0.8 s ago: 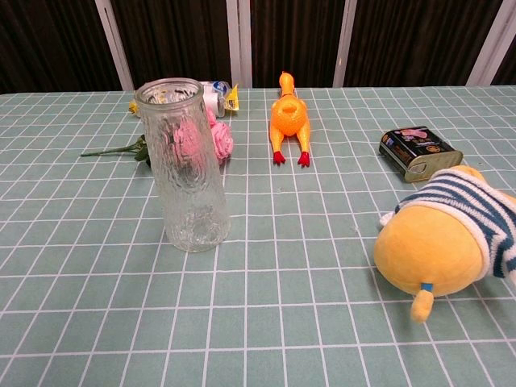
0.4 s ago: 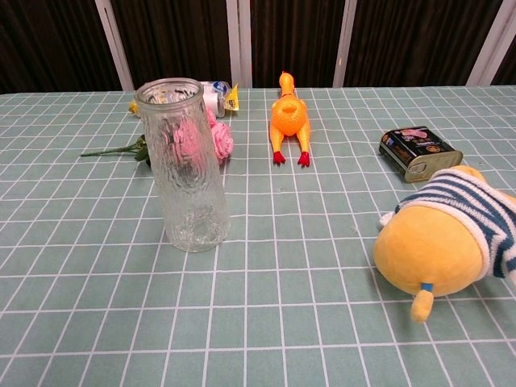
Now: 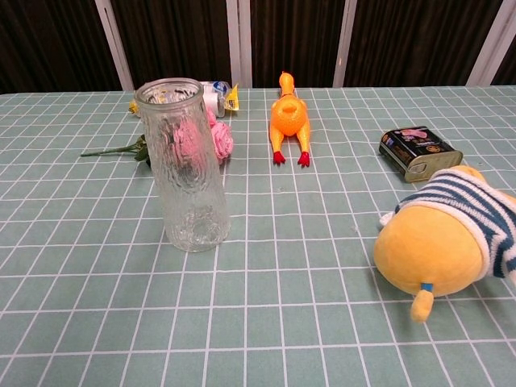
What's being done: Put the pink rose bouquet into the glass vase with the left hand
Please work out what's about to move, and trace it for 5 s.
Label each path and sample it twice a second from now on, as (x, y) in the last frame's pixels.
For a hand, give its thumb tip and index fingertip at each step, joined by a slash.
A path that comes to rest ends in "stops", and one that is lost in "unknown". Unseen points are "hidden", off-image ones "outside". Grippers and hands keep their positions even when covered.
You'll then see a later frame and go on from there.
pink rose bouquet: (177, 143) (177, 143) (177, 143) (177, 143) (177, 143) (177, 143) (178, 142) (177, 137) (152, 101) (73, 38) (39, 7)
left robot hand: outside outside (31, 127)/(56, 60) (85, 140)/(110, 78) (138, 153)/(158, 99) (164, 160)/(177, 115) (182, 164)/(189, 129) (182, 157)/(187, 130) (154, 117)/(160, 90) outside outside

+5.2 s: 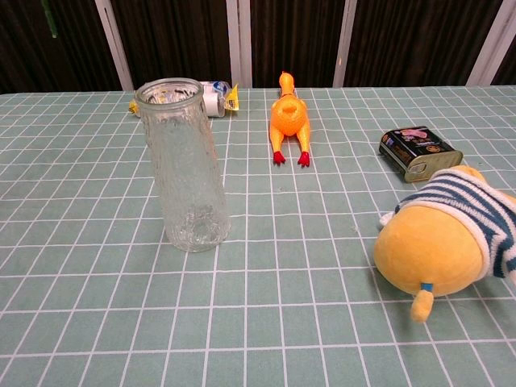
pink rose bouquet: (47, 6) (131, 9) (167, 12) (171, 14) (170, 35) (168, 48) (166, 51) stops
left robot hand: outside outside outside outside (185, 11)/(164, 3) (180, 38)/(155, 14) (133, 37)/(118, 11) outside outside outside outside

